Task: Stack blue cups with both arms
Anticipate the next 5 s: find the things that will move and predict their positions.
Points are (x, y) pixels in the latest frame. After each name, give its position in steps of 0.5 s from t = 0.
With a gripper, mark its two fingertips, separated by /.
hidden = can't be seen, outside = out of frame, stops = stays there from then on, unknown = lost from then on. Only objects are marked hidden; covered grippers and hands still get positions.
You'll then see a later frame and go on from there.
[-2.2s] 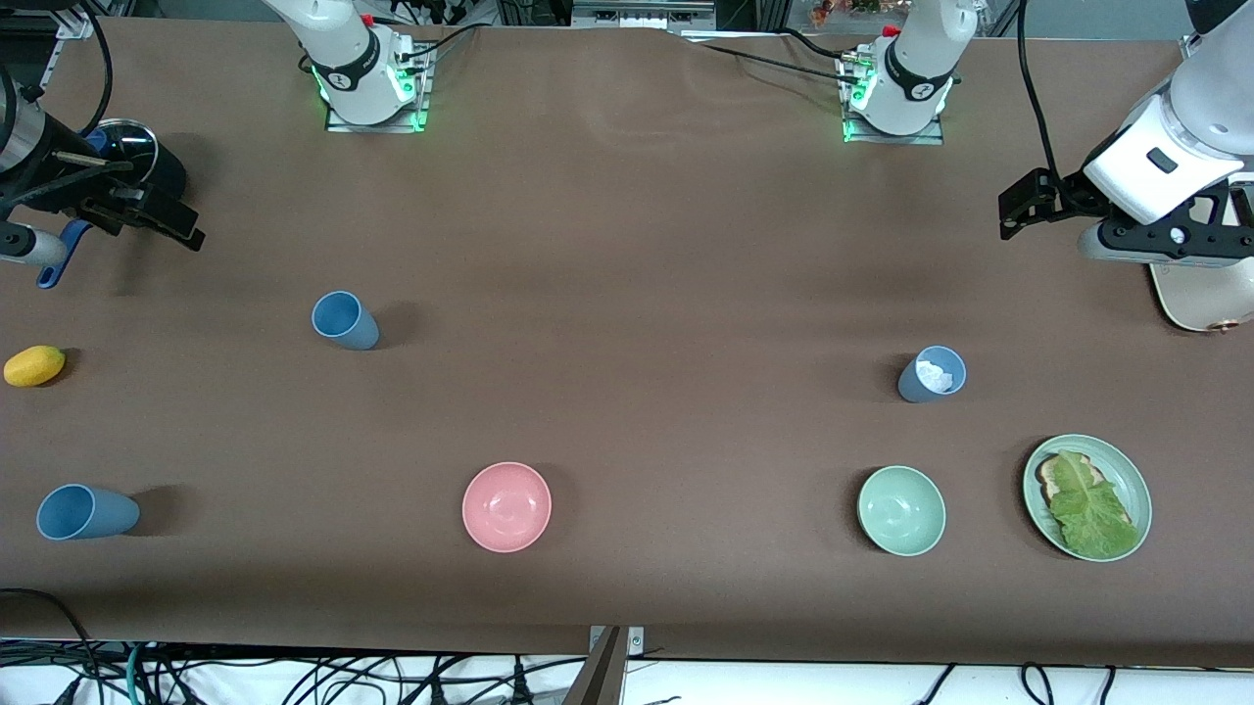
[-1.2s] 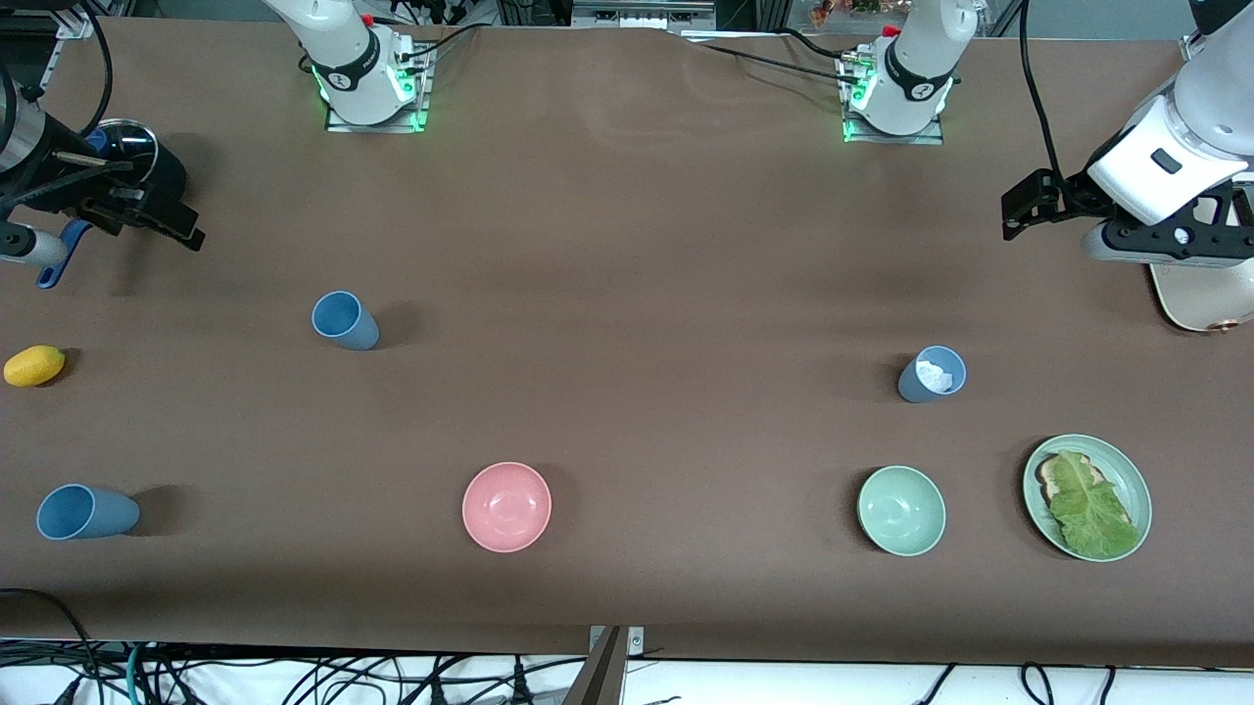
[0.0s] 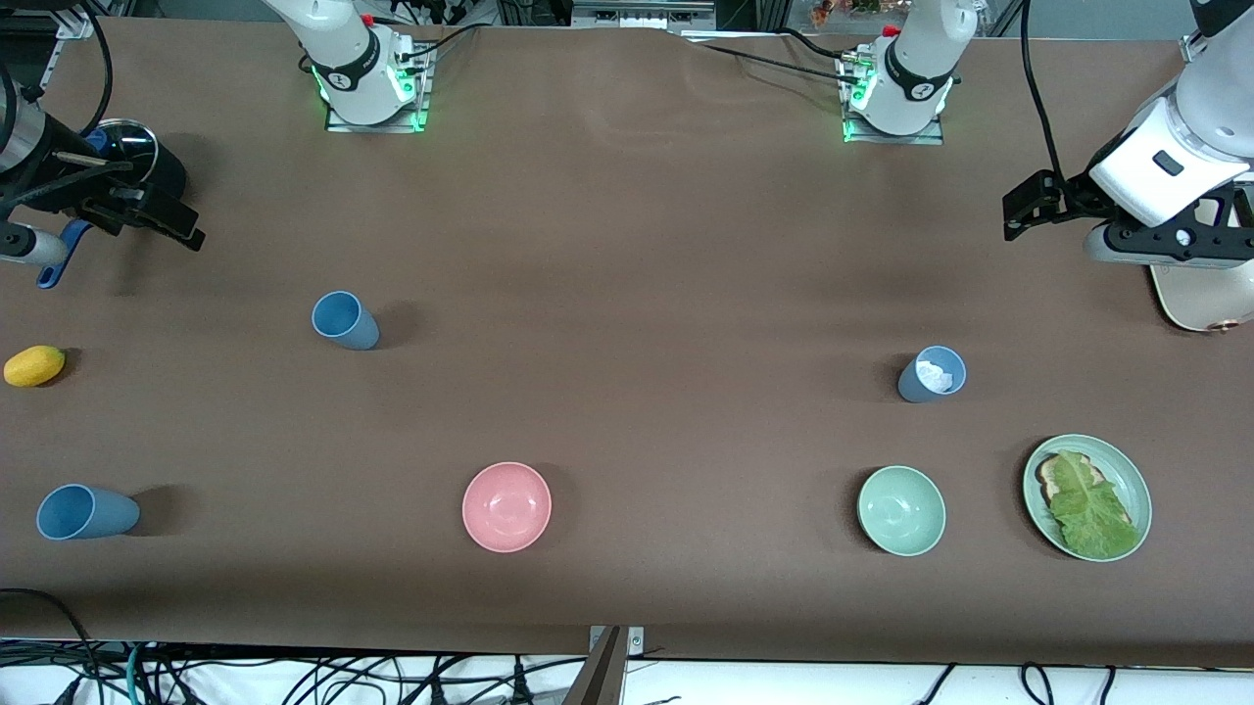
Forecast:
blue cup: (345, 321) (345, 321) (345, 321) (345, 321) (345, 321) (345, 321) (346, 320) (348, 318) (350, 316) (404, 312) (518, 306)
blue cup with pale interior: (933, 374) (933, 374) (933, 374) (933, 374) (933, 374) (933, 374) (863, 361) (780, 344) (696, 328) (669, 328) (666, 329)
robot's left gripper: (1010, 232)/(1090, 238) (1006, 239)/(1085, 244) (1020, 245)/(1098, 250) (1040, 266)/(1112, 273) (972, 333)/(1033, 344) (944, 365)/(992, 377) (935, 374)/(940, 376) (825, 352)/(828, 352) (711, 330)/(715, 330) (681, 331)/(702, 333) (738, 316)/(799, 324)
robot's right gripper: (124, 230)/(198, 244) (124, 230)/(198, 244) (127, 231)/(200, 245) (151, 248)/(222, 262) (228, 303)/(288, 315) (278, 307)/(331, 312) (283, 304)/(335, 309) (305, 308)/(325, 310) (315, 311)/(319, 311) (368, 305)/(371, 306) (494, 294)/(497, 296)

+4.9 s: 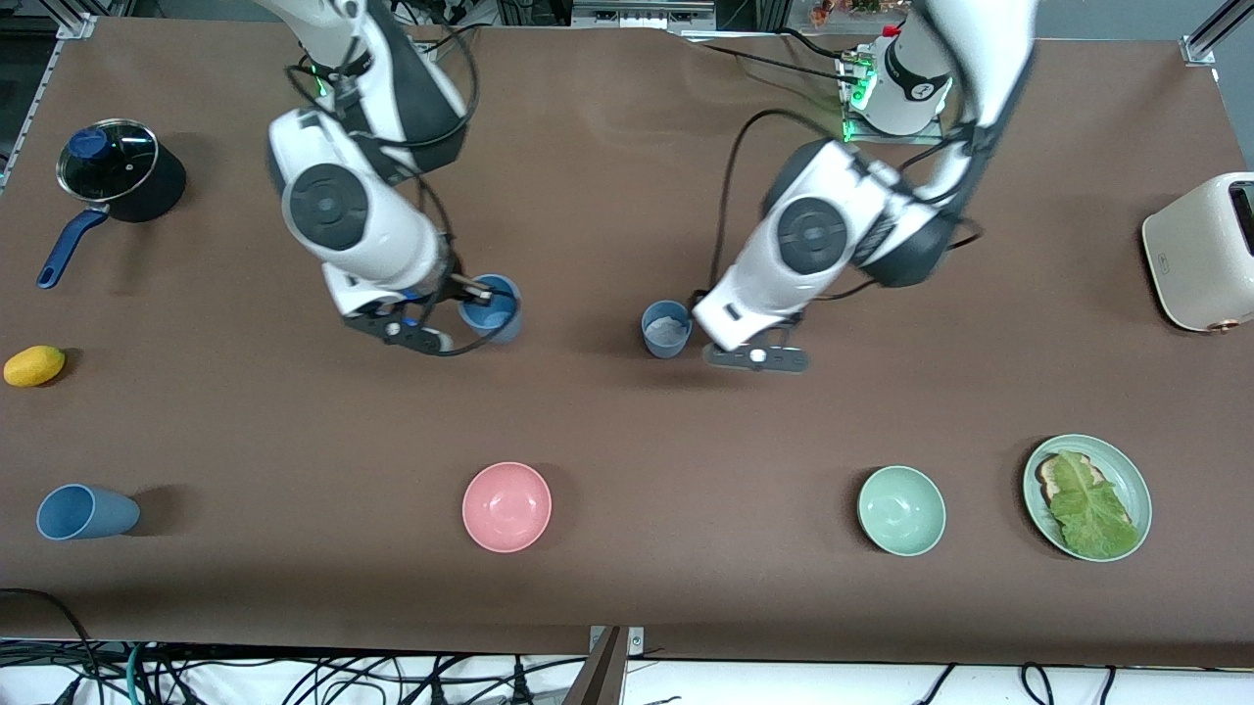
blue cup: (490, 307) (613, 300) (654, 300) (666, 298) (668, 308) (668, 319) stops
robot's left gripper: (707, 318)/(761, 324) (847, 285)/(915, 293) (968, 244)/(1044, 251) (1019, 236)/(1094, 238) stops
robot's right gripper: (464, 297)/(468, 298) (589, 285)/(592, 286) (636, 286)/(638, 288) (644, 282)/(646, 284) (650, 285)/(652, 287) (631, 283)/(661, 307) (508, 285)/(562, 317) (381, 305)/(443, 327) (205, 277)/(276, 290) (95, 201)/(175, 206) (112, 212)/(191, 215)

